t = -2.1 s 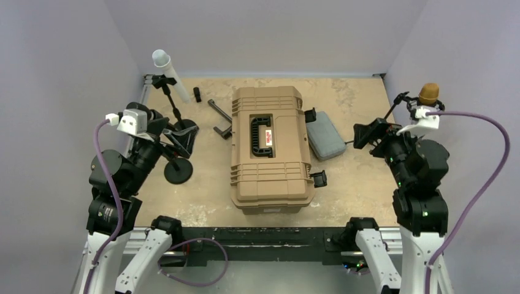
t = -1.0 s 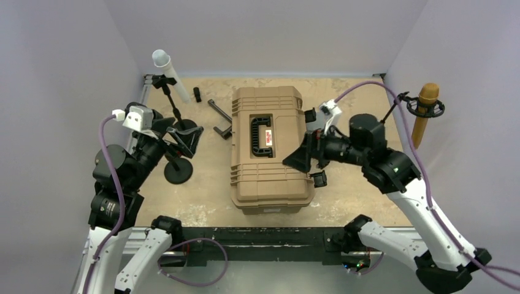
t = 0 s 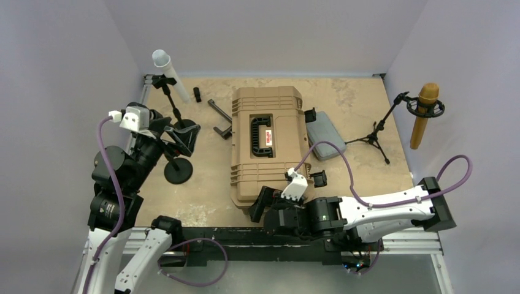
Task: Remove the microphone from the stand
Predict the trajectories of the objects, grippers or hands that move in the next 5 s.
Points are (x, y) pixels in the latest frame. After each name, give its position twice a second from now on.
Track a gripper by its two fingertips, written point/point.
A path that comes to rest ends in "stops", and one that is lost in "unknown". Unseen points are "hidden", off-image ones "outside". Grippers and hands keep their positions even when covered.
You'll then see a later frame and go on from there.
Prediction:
tan hard case: (271, 149) (268, 138) (264, 121) (261, 105) (261, 101) stops
robot's left gripper: (171, 117)/(198, 124) (171, 117)/(199, 124) (172, 117)/(199, 125) (173, 117)/(200, 125) (173, 117)/(200, 124) (156, 122)/(185, 120) (136, 143)/(167, 134) (128, 148)/(160, 140) (121, 126)/(154, 115) (126, 117)/(153, 106) (132, 112)/(146, 106)
robot's right gripper: (249, 208)/(274, 212) (248, 189)/(272, 195) (241, 167)/(265, 171) (238, 149)/(262, 151) (240, 149)/(263, 149) (246, 162)/(267, 158) (248, 164)/(269, 159) (251, 167)/(271, 162) stops

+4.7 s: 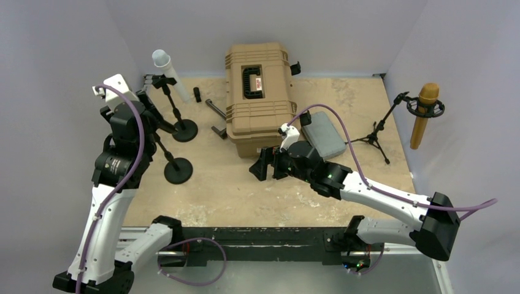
black microphone: (151, 119) (153, 119) (174, 131) (200, 148) (215, 154) (216, 146) (222, 145) (224, 143) hidden hidden (235, 141)
black round-base stand with ring clip: (168, 151) (169, 152) (185, 158) (213, 177) (227, 182) (221, 170) (222, 171) (223, 171) (223, 171) (226, 172) (235, 169)
robot's left gripper: (129, 114)/(147, 106) (134, 114)/(149, 108) (157, 125)/(172, 124) (195, 136)/(205, 140) (205, 137)/(213, 143) (202, 127)/(213, 133) (201, 126)/(222, 134) (175, 134)/(202, 142) (141, 158)/(170, 157) (162, 162)/(188, 166) (192, 163)/(212, 178)
robot's right gripper: (250, 169)/(270, 163) (250, 169)/(270, 164) (245, 172)/(264, 164) (237, 178)/(254, 165) (231, 160)/(248, 142) (231, 158)/(249, 140) (231, 155)/(250, 138) (209, 150)/(235, 132) (197, 143)/(225, 133) (212, 136)/(221, 132) (222, 138)/(231, 129)

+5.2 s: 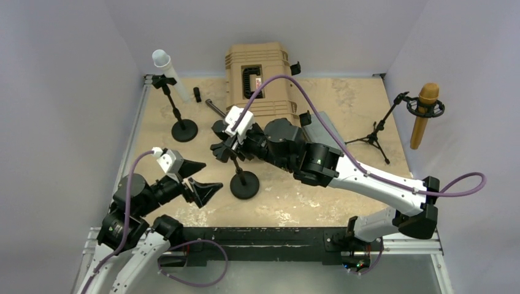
black microphone: (235, 141) (233, 144) (232, 144) (231, 143) (234, 133) (255, 108) (279, 110) hidden hidden hidden (257, 183)
black round-base stand with ring clip: (239, 167) (235, 169) (234, 170) (235, 170) (234, 168) (228, 166) (209, 158) (181, 153) stops
robot's left gripper: (206, 164)/(222, 182) (218, 147)/(231, 165) (219, 144)/(230, 159) (226, 150)/(230, 156) (222, 149)/(229, 160) (220, 147)/(228, 159) (190, 140)/(204, 146) (159, 140)/(175, 138) (156, 141)/(172, 138) (157, 142)/(173, 141) (158, 143)/(181, 144)
robot's right gripper: (224, 139)/(231, 128) (221, 142)/(227, 131) (220, 142)/(226, 131) (220, 140)/(225, 128) (218, 136)/(224, 125) (271, 77)/(283, 69) (266, 121)/(276, 112) (257, 161)/(262, 152) (254, 169)/(256, 161) (251, 173)/(252, 165) (248, 174)/(249, 164)

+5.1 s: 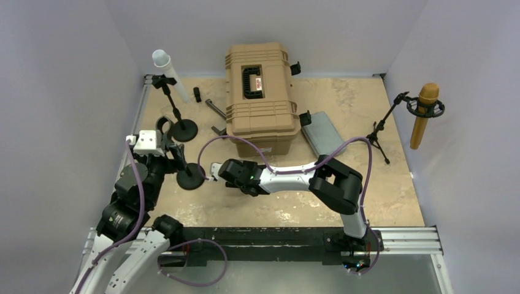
black microphone: (257, 183) (254, 181) (259, 173) (261, 175) (261, 180) (262, 187) (264, 202) (266, 213) (266, 211) (264, 202) (263, 199)
robot's left gripper: (158, 143)/(182, 144) (152, 148)/(181, 149) (136, 152)/(166, 150) (125, 162)/(153, 160) (127, 163)/(155, 162) (127, 164)/(154, 163) (128, 164)/(155, 163) (129, 164)/(155, 163) (131, 164)/(158, 163) (141, 161)/(168, 160) (145, 154)/(175, 152)
robot's right gripper: (248, 175)/(249, 164) (243, 174)/(248, 156) (213, 172)/(229, 153) (161, 157)/(178, 148) (166, 157)/(184, 151) (158, 134)/(176, 134) (162, 135)/(171, 136) (165, 137)/(173, 138) (166, 139)/(174, 140) (174, 152)/(184, 153) (174, 153)/(194, 149)

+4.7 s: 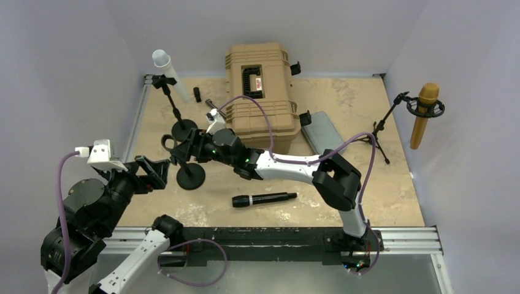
black microphone: (263, 199) (263, 199) (264, 202) (265, 209) (267, 216) stops
white microphone: (171, 76) (171, 76) (171, 76) (171, 76) (171, 76) (173, 72) (176, 75) (178, 75) (185, 83) (204, 98) (209, 104)
black round-base stand with clamp: (176, 110) (176, 110) (176, 110) (176, 110) (176, 110) (176, 109) (179, 110) (180, 110) (186, 118) (203, 134) (207, 140)
robot's left gripper: (140, 161)/(168, 159) (149, 141)/(180, 138) (135, 103)/(166, 92) (112, 88)/(144, 73) (103, 96)/(135, 80) (137, 76)/(159, 65) (146, 59)/(168, 54) (166, 56)/(178, 55) (172, 65)/(184, 63) (190, 79)/(202, 77) (191, 84)/(211, 81)
robot's right gripper: (173, 152)/(187, 152) (180, 150)/(201, 143) (190, 117)/(213, 110) (173, 75)/(200, 65) (158, 75)/(183, 62) (174, 85)/(197, 71) (191, 86)/(214, 71) (193, 92)/(216, 77) (197, 94)/(219, 79) (199, 100)/(221, 86) (206, 100)/(229, 87)

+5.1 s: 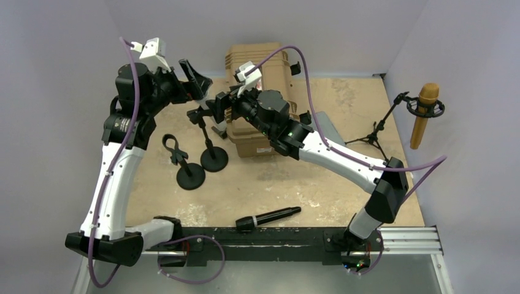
white microphone: (210, 106) (209, 106) (210, 106) (211, 105) (214, 100) (214, 100) (228, 90) (247, 77) (276, 115) (274, 175) (272, 185)
robot's left gripper: (185, 83)/(210, 80) (146, 101)/(177, 98) (162, 119)/(189, 120) (180, 115)/(200, 120) (198, 110)/(214, 119) (203, 106)/(209, 110) (202, 108)/(208, 113) (200, 109)/(207, 113) (190, 107)/(211, 119) (177, 106)/(201, 115) (171, 106)/(196, 112)
robot's right gripper: (207, 101)/(230, 87) (194, 97)/(218, 81) (190, 96)/(206, 84) (193, 93)/(204, 84) (197, 89)/(207, 80) (195, 90)/(205, 80) (195, 85)/(205, 76) (231, 60)/(244, 55) (269, 112)/(279, 100) (252, 175)/(257, 164) (250, 182)/(254, 171)

